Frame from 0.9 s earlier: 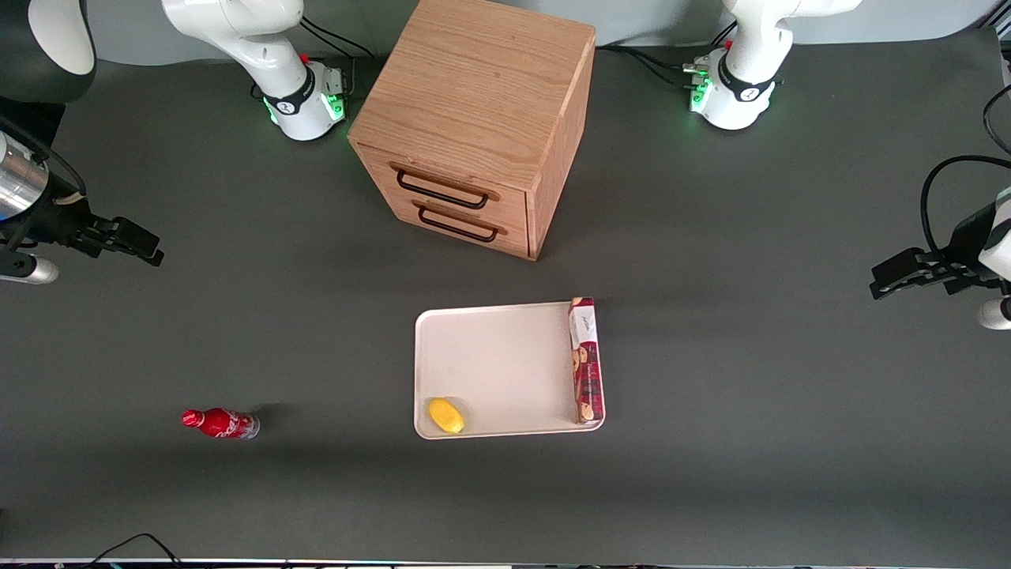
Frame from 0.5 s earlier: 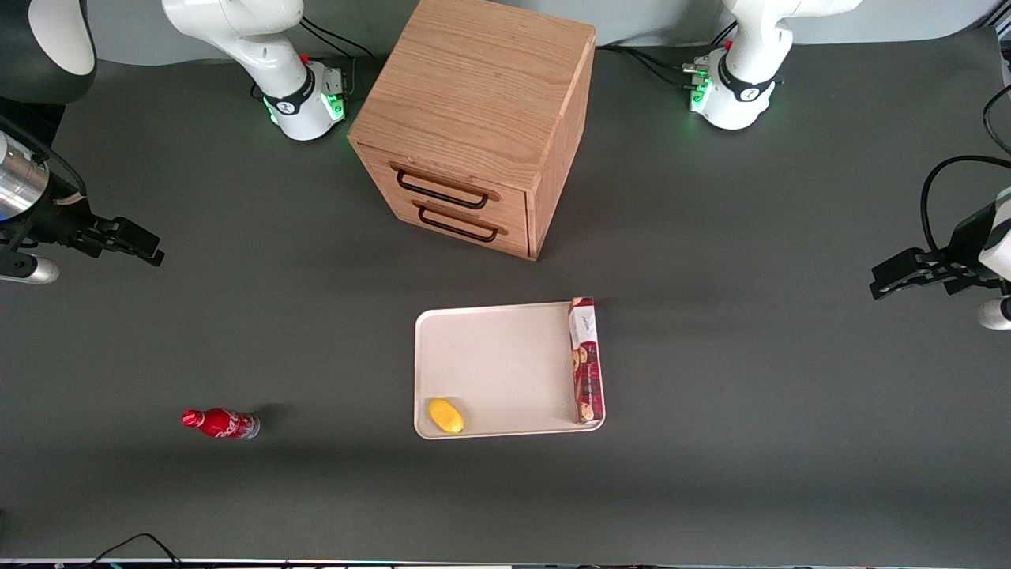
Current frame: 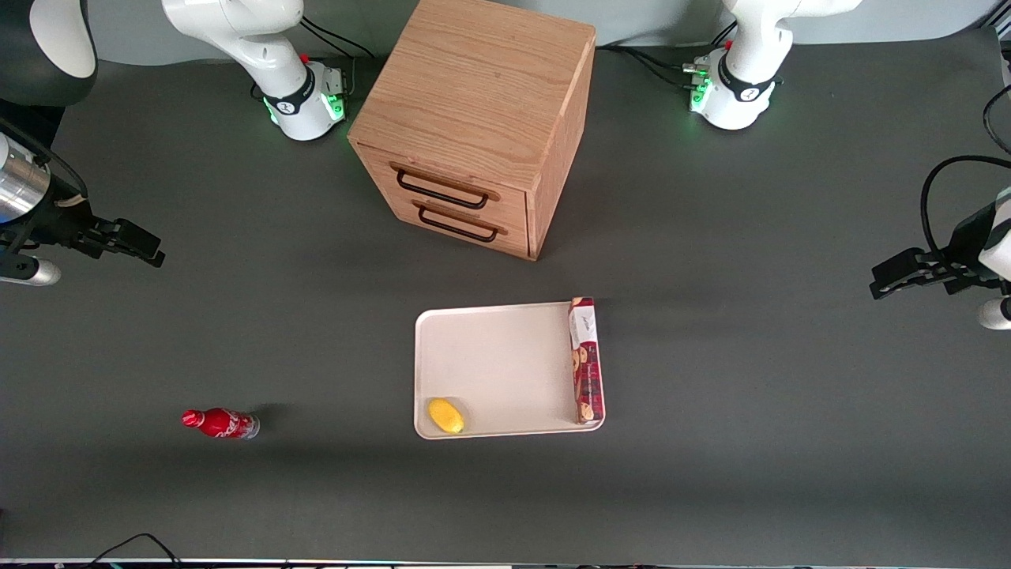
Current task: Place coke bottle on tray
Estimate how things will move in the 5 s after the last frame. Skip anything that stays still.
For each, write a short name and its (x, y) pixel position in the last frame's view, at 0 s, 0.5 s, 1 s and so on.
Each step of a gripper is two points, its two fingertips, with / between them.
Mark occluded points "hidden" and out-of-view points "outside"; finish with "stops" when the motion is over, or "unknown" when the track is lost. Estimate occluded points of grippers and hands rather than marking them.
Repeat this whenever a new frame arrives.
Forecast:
gripper: (104, 254)/(159, 262) (102, 255)/(157, 262) (92, 279)/(147, 286) (143, 369)/(192, 370) (160, 406)/(209, 401) (168, 417)/(215, 411) (170, 427)/(216, 422) (170, 429)/(217, 424) (177, 422)/(222, 417) (176, 424)/(221, 417) (189, 426)/(211, 422)

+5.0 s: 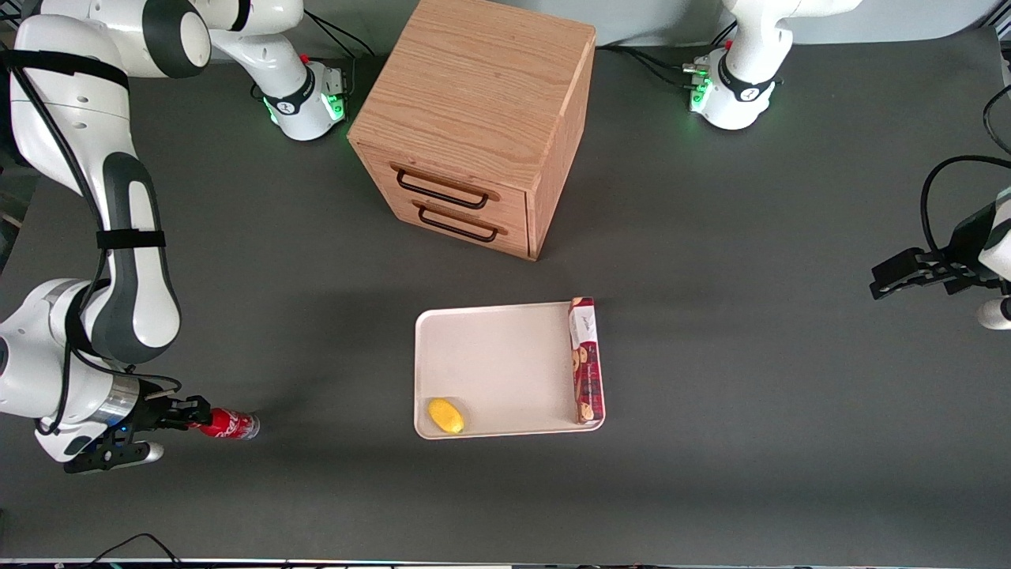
red coke bottle: (224, 424) (224, 421) (216, 399) (192, 342) (305, 322) (392, 352) (423, 359) (433, 356) stops
gripper: (187, 426)/(211, 422) (192, 426)/(207, 423) (181, 415)/(198, 411) (131, 334)/(150, 329) (273, 317)/(292, 315) (383, 352)/(400, 351) (402, 355)/(418, 354) (414, 353)/(430, 353) (405, 353)/(438, 352) (395, 355)/(443, 354) (289, 332)/(343, 331)

